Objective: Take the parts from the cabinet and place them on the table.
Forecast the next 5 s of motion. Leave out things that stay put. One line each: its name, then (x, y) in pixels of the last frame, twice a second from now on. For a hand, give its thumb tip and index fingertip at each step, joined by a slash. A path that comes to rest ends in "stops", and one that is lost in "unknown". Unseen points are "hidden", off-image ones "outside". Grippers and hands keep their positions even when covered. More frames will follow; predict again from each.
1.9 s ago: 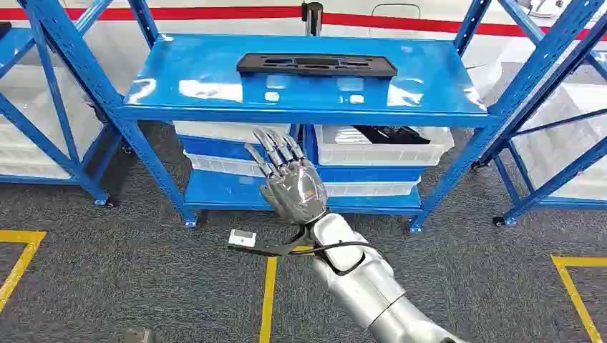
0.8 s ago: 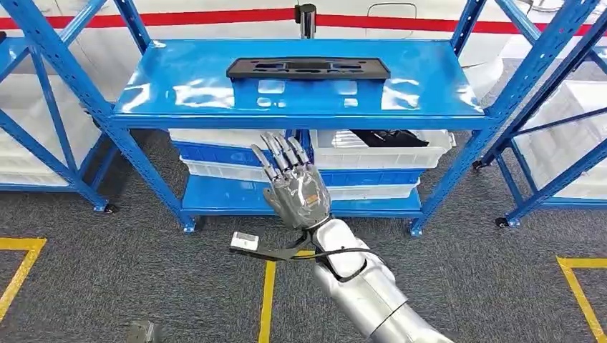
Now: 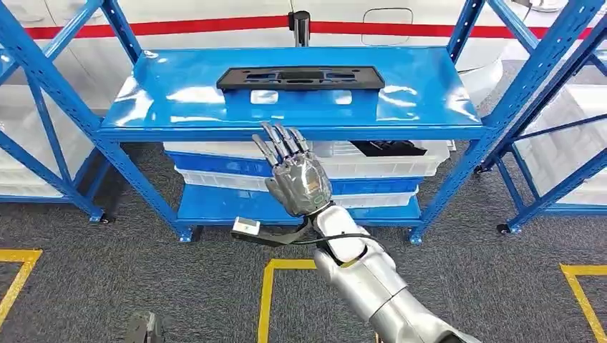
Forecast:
black plastic license plate bracket: (301, 78) (322, 84) (311, 92) (312, 99) (313, 107) (325, 113) (312, 120) (320, 130) (304, 138) (317, 150) (306, 155)
right robot hand: (267, 180)/(253, 135) (267, 182)/(251, 138) (264, 181)/(248, 136) (267, 184)/(252, 140) (270, 186)/(257, 143) (292, 180)/(281, 139) (299, 177)/(288, 137) (300, 179)/(288, 139) (297, 174)/(285, 136) (293, 175)/(282, 136) (302, 175)/(293, 141)

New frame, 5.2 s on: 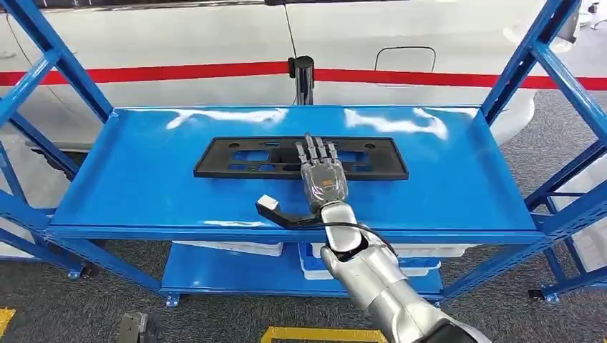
black plastic license plate bracket: (302, 157) (305, 158) (306, 141) (317, 80) (353, 52) (328, 54) (317, 57) (310, 58) (307, 57) (316, 56) (327, 62)
right robot hand: (305, 175)/(297, 143) (308, 176)/(303, 158) (313, 160)/(311, 142) (333, 118)/(344, 101) (358, 92)/(374, 78) (339, 101)/(352, 87) (330, 105)/(343, 91) (326, 107)/(338, 93) (325, 109)/(336, 95) (331, 114)/(343, 101) (341, 126)/(355, 114)

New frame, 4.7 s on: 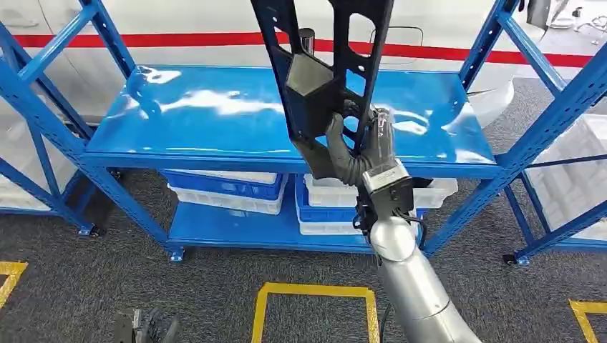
black plastic license plate bracket: (323, 56) (330, 66) (324, 70) (319, 74) (318, 77) (324, 84) (341, 95) (365, 105) (413, 109) (445, 113) (455, 112)
right robot hand: (338, 115)/(350, 103) (343, 134)/(358, 121) (340, 139)/(356, 127) (338, 145)/(355, 132) (338, 151)/(355, 138) (343, 160)/(361, 147) (352, 174)/(372, 163) (365, 187)/(386, 177) (392, 192)/(412, 186) (411, 197)/(431, 195) (417, 198)/(437, 195)
left robot hand: (175, 321)/(157, 311) (176, 318)/(156, 307) (175, 315)/(157, 305) (175, 316)/(158, 305) (176, 318)/(157, 306) (174, 314)/(154, 304) (175, 312)/(154, 302) (175, 312)/(153, 303) (171, 325)/(150, 318) (167, 329)/(146, 325) outside

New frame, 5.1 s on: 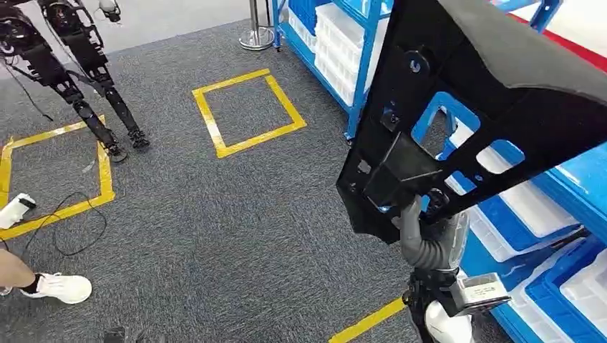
black plastic license plate bracket: (457, 112) (458, 118) (462, 116) (476, 114) (483, 111) (478, 110) (477, 102) (479, 107) (484, 106) (484, 110) (485, 104)
right robot hand: (417, 198)/(438, 195) (423, 208)/(443, 207) (424, 204)/(444, 203) (440, 207)/(458, 207) (445, 202)/(462, 203) (444, 200)/(460, 200) (436, 191)/(453, 190) (441, 196)/(458, 196) (443, 196)/(460, 197) (444, 197)/(461, 198) (444, 192)/(462, 193)
human hand on the right: outside (47, 157)/(53, 168) (84, 136)/(87, 146) (129, 120)/(133, 128) (164, 105)/(167, 114) (220, 93)/(221, 100) (247, 87)/(247, 95) (303, 85)/(301, 92) (336, 88)/(332, 94) (381, 96)/(377, 100) outside

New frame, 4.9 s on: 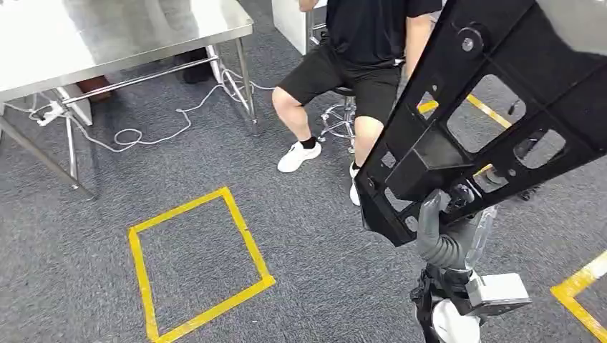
black plastic license plate bracket: (486, 104) (481, 103) (477, 102) (479, 101) (485, 98) (486, 98) (477, 100) (470, 101) stops
right robot hand: (444, 192)/(462, 192) (443, 193)/(461, 194) (441, 193)/(460, 194) (443, 193)/(462, 195) (446, 190)/(466, 191) (447, 189)/(466, 191) (437, 189)/(457, 188) (429, 188)/(450, 185) stops
human hand on the right: outside outside (513, 147)/(505, 152) (554, 174)/(546, 178) (573, 186)/(565, 189) (564, 187)/(557, 190) (565, 207)/(566, 210) (564, 224)/(572, 226) (564, 232)/(572, 234) (583, 249)/(590, 251) (591, 257)/(598, 260)

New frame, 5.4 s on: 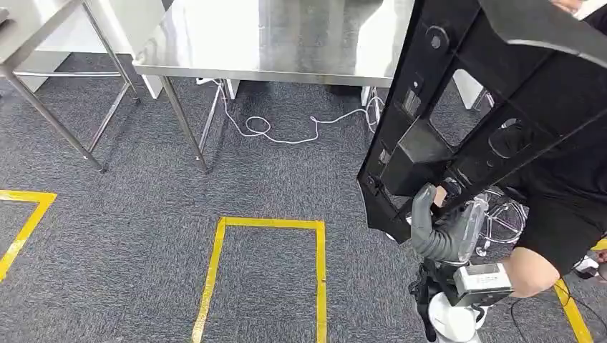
black plastic license plate bracket: (470, 100) (481, 96) (477, 100) (478, 98) (483, 95) (482, 89) (470, 90) (444, 100) (417, 109) (398, 116) (377, 118)
right robot hand: (431, 186)/(452, 184) (441, 183)/(461, 183) (440, 185)/(461, 184) (441, 181)/(462, 181) (444, 181)/(464, 179) (442, 176)/(462, 174) (436, 176)/(458, 169) (422, 180)/(446, 166) (412, 184)/(432, 169) (414, 186)/(432, 172) (410, 190)/(422, 169)

